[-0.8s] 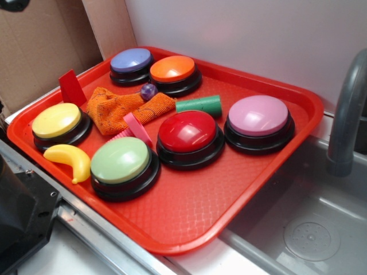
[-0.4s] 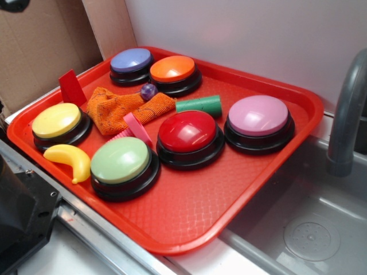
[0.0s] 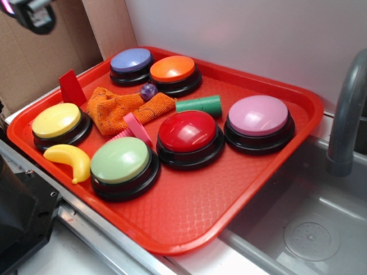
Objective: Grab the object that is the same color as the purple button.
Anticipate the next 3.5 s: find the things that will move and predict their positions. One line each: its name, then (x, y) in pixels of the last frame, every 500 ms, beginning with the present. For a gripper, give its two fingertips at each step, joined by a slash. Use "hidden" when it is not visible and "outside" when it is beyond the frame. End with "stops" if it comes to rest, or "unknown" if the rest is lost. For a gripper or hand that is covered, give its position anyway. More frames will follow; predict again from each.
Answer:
robot's right gripper: (25, 17)/(48, 28) (87, 39)/(108, 51) (116, 67)/(139, 79) (134, 88)/(155, 102) (143, 92)/(159, 106) (147, 93)/(158, 104) (129, 59)/(142, 69) (84, 20)/(103, 27)

